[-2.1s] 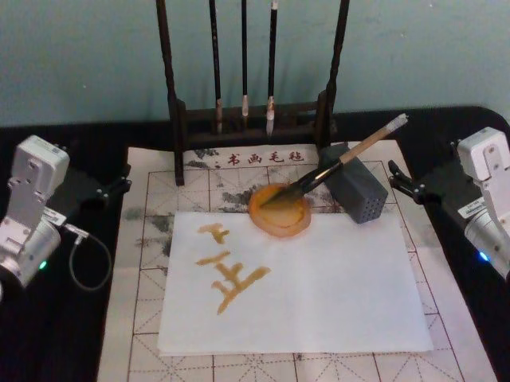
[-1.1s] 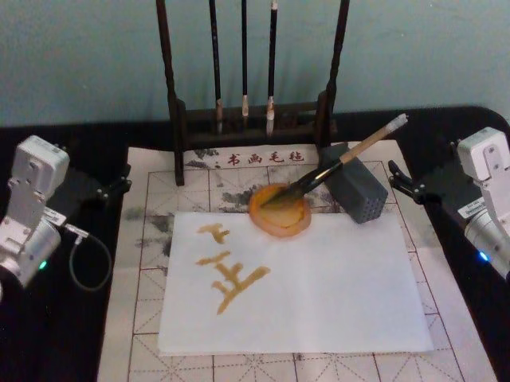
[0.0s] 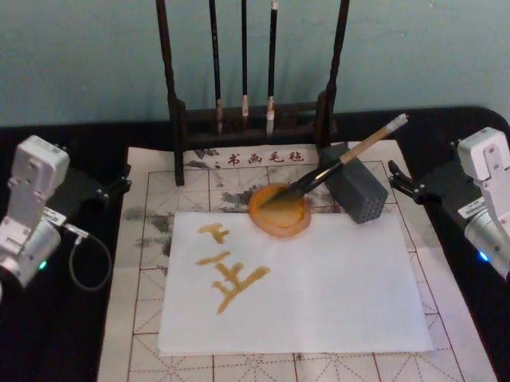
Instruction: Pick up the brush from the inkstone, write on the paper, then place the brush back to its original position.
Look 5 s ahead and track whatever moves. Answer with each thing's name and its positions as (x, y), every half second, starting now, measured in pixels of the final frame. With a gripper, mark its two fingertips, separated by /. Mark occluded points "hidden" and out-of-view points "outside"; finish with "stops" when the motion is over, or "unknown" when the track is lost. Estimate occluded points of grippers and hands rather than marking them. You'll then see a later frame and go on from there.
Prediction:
robot's right gripper: (392, 162)/(439, 136) (392, 162)/(438, 137) (385, 166)/(428, 150) (381, 148)/(417, 153) (374, 137)/(402, 155) (366, 128)/(388, 153) (363, 120)/(384, 146) (360, 116)/(381, 142) (359, 117)/(381, 143) (360, 117)/(379, 141) (365, 123)/(375, 135)

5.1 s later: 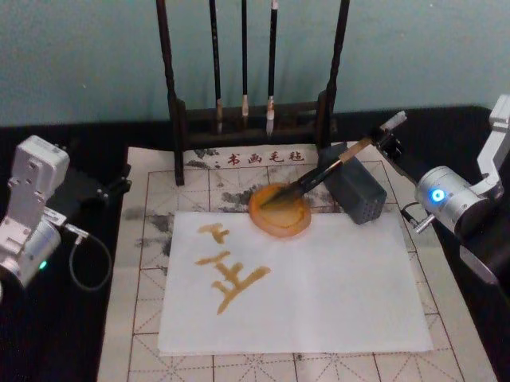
wooden-handled calligraphy brush: (331, 165) (331, 164) (332, 159) (334, 149) (335, 144) (338, 143) (346, 141) (354, 134) (345, 124) (313, 127) (287, 146)
robot's right gripper: (366, 125)/(374, 134) (368, 127)/(373, 133) (369, 122)/(374, 127) (368, 110)/(372, 114) (368, 103)/(373, 106) (369, 102)/(375, 105) (375, 101)/(382, 103) (383, 93)/(390, 95) (374, 80)/(381, 81) (336, 81)/(343, 80) (298, 94)/(305, 90)

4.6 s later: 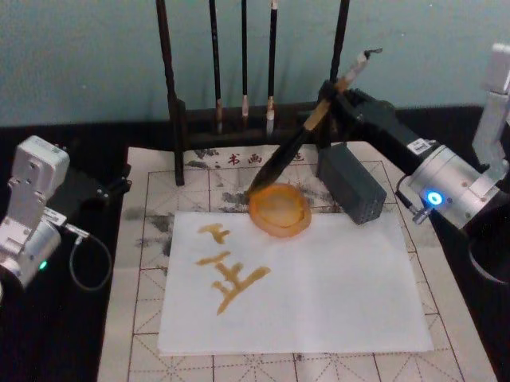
wooden-handled calligraphy brush: (305, 129) (283, 150) (264, 168) (255, 174) (246, 180) (240, 183) (238, 183) (236, 184) (239, 189) (244, 193) (251, 185)
robot's right gripper: (329, 83)/(335, 81) (294, 98)/(300, 94) (274, 129)/(281, 123) (258, 140)/(264, 134) (250, 143)/(257, 137) (247, 146)/(253, 140) (244, 144)/(251, 138) (241, 148)/(248, 141) (244, 154)/(250, 147) (248, 159)/(254, 152) (256, 151)/(263, 144)

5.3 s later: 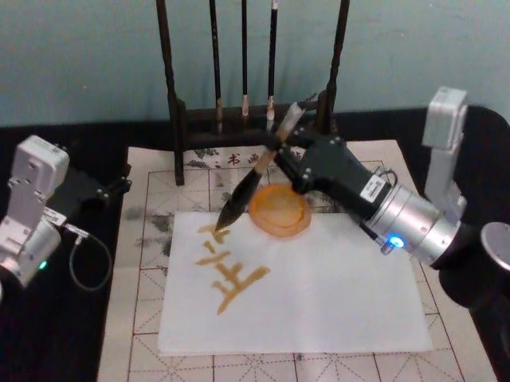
wooden-handled calligraphy brush: (257, 170) (294, 140) (330, 109) (349, 119) (347, 140) (341, 151) (338, 155) (334, 159) (332, 161) stops
robot's right gripper: (269, 132)/(276, 125) (310, 89)/(316, 86) (361, 63)/(367, 62) (387, 76)/(392, 78) (383, 98)/(387, 102) (377, 116)/(380, 121) (376, 123)/(379, 128) (371, 124)/(375, 129) (369, 126)/(373, 132) (369, 126)/(373, 131) (366, 123)/(374, 134)

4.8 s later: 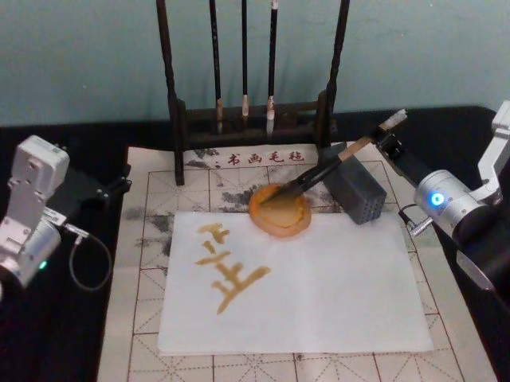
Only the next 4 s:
robot's right gripper: (369, 125)/(373, 132) (363, 118)/(377, 137) (361, 115)/(380, 141) (370, 122)/(388, 149) (374, 144)/(402, 159) (353, 171)/(393, 164) (342, 191)/(384, 173) stops

